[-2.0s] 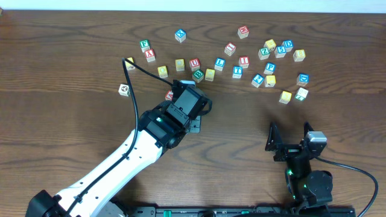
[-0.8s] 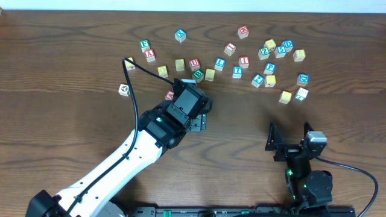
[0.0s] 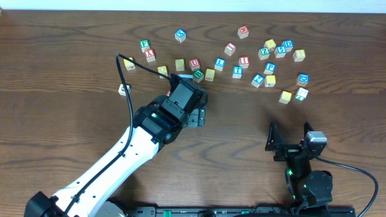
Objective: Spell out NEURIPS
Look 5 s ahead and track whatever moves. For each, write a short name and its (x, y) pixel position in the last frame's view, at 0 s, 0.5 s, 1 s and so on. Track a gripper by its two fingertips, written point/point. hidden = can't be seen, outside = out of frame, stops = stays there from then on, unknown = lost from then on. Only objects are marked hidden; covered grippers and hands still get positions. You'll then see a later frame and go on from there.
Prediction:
left gripper: (181, 117)/(200, 117) (150, 101)/(169, 101) (119, 101)/(139, 101) (119, 101)/(139, 101) (117, 101)/(137, 101) stops
right gripper: (273, 122)/(307, 122) (273, 122)/(307, 122) (273, 122)/(307, 122) (277, 121)/(312, 122) (265, 103)/(297, 105) (252, 84)/(282, 87) (247, 73)/(275, 75) (244, 64)/(270, 65) (231, 61)/(255, 61) stops

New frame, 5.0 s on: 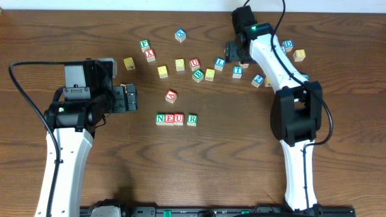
red I block: (244, 62) (244, 62) (244, 62) (244, 63) (244, 64) hidden (232, 79) hidden hidden hidden hidden
right gripper: (230, 60)/(253, 60) (235, 62)/(252, 62) (236, 63)/(251, 63) (237, 64)/(250, 64) (238, 65)/(249, 65) (244, 53)/(256, 53) (235, 65)/(247, 65) (219, 89)/(231, 89) (208, 105)/(219, 105) (197, 122)/(207, 122) (194, 122)/(204, 122)

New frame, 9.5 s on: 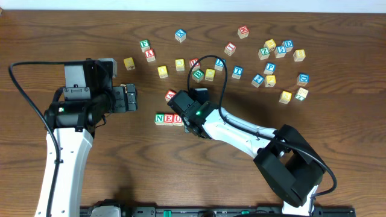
right gripper: (195, 121)/(205, 121) (195, 121)/(206, 121) (196, 121)/(206, 121) (195, 120)/(208, 120) (194, 119)/(209, 119) (201, 114)/(220, 115) (231, 103)/(251, 105) (256, 95)/(275, 99) (255, 82)/(274, 90) (259, 70)/(276, 82) (269, 69)/(284, 79)

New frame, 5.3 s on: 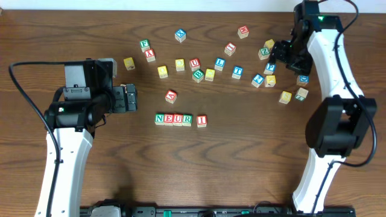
blue P block: (270, 69) (270, 69) (270, 69) (270, 69) (270, 69) (270, 69) (270, 69) (271, 66) (275, 60) (280, 53) hidden
right gripper: (271, 61)/(288, 69) (266, 61)/(283, 69) (261, 62)/(278, 68) (259, 61)/(276, 67) (261, 59)/(278, 66) (260, 61)/(278, 67) (258, 64)/(275, 70) (262, 63)/(277, 69) (268, 57)/(281, 62) (274, 51)/(285, 55) (259, 69)/(269, 71)

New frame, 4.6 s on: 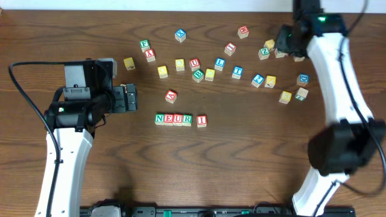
right gripper: (276, 50)/(286, 54) (254, 74)/(265, 76) (233, 97)/(243, 98) (212, 121)/(222, 121) (208, 122)/(219, 122) (205, 122)/(215, 122) stops

